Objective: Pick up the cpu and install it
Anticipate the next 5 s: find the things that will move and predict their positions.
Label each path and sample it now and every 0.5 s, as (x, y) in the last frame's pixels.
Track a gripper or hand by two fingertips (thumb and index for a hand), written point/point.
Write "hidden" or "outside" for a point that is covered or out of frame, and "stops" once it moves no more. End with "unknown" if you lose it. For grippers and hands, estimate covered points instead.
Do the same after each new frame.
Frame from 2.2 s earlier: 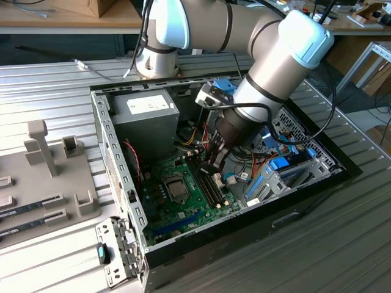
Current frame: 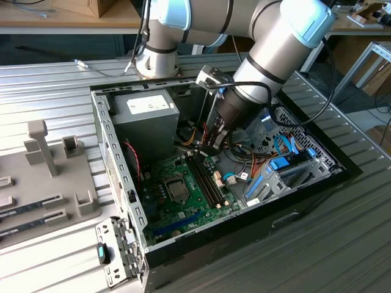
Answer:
gripper: (198, 158)/(198, 158) (195, 153)/(195, 153) (191, 148)/(191, 148) (188, 147)/(188, 148) (187, 147)/(187, 147) (187, 148)/(187, 149) (179, 149)/(179, 149) (180, 151)/(180, 151) (183, 157)/(183, 157) (185, 161)/(185, 161) (186, 162)/(186, 162)

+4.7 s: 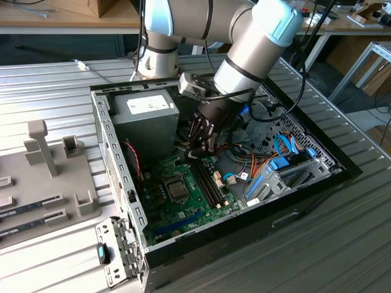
gripper: (185, 162)/(185, 162) (187, 162)/(187, 162) (192, 162)/(192, 162) (197, 161)/(197, 162) (202, 161)/(202, 161) (202, 161)/(202, 161) (200, 161)/(200, 161) (194, 161)/(194, 161) (187, 162)/(187, 162) (188, 166)/(188, 166) (190, 170)/(190, 170)

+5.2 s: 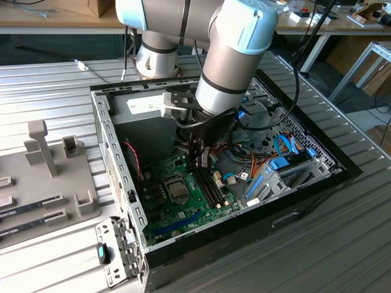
human hand: outside outside outside outside outside outside outside (389, 258)/(390, 255) (387, 257)/(390, 249) (386, 253)/(390, 242) (388, 246)/(390, 234)
gripper: (191, 171)/(191, 172) (192, 175)/(192, 175) (193, 178)/(193, 178) (195, 182)/(195, 183) (196, 186)/(196, 186) (195, 189)/(195, 189) (195, 191)/(195, 192) (195, 193)/(196, 194) (198, 195)/(198, 195) (201, 196)/(201, 196) (202, 196)/(202, 196)

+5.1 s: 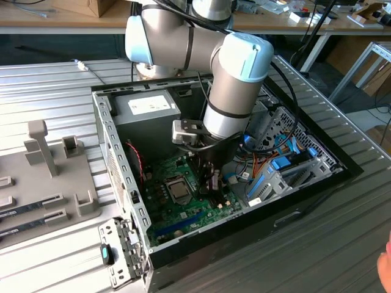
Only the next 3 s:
human hand: (388, 244)/(390, 233) (389, 252)/(390, 244) (389, 258)/(390, 254) outside outside outside outside
gripper: (202, 196)/(202, 196) (201, 197)/(201, 197) (202, 193)/(202, 193) (202, 190)/(202, 190) (202, 187)/(202, 187) (202, 184)/(202, 184) (202, 183)/(202, 183)

